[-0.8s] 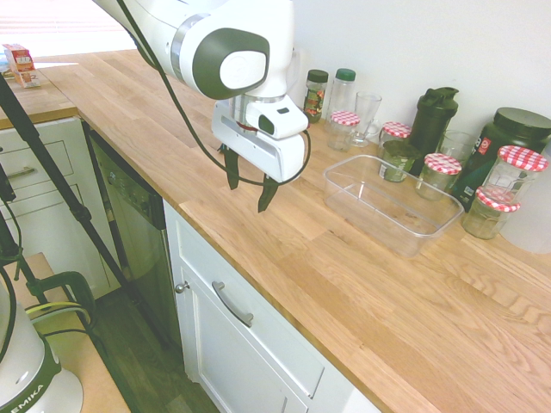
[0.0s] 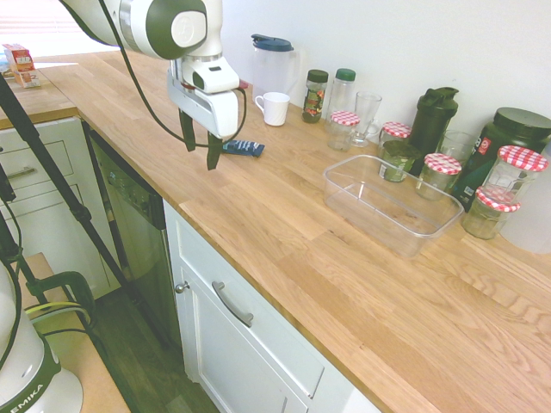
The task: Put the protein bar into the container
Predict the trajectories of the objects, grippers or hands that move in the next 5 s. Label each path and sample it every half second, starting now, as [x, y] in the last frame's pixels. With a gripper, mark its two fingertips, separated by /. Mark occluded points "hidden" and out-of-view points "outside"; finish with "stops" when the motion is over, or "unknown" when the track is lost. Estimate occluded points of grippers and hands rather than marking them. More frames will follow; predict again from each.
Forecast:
blue protein bar: [242, 148] [242, 148] [242, 148] [242, 148] [242, 148] [243, 148] [244, 148] [244, 145] [244, 136] [245, 127] [248, 119]
gripper: [213, 166]/[193, 149] [202, 137]/[192, 120] [213, 130]/[209, 114] [229, 138]/[225, 123] [238, 142]/[234, 127] [243, 149]/[239, 133] [242, 151]/[240, 136] [244, 153]/[242, 139] [244, 151]/[243, 144] [244, 146]/[243, 141] [249, 118]/[247, 113]

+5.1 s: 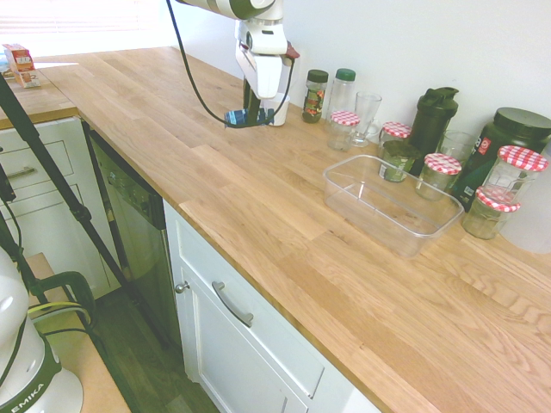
blue protein bar: [250, 118] [294, 137] [338, 151] [352, 156] [365, 161] [367, 170] [368, 179] [368, 189] [376, 179] [378, 186] [378, 188]
gripper: [253, 121]/[251, 116] [296, 140]/[292, 134] [344, 154]/[337, 146] [354, 157]/[347, 150] [371, 162]/[364, 156] [377, 177]/[370, 170] [377, 186]/[370, 179] [375, 191]/[368, 184] [382, 180]/[375, 174] [384, 188]/[377, 182] [384, 190]/[378, 183]

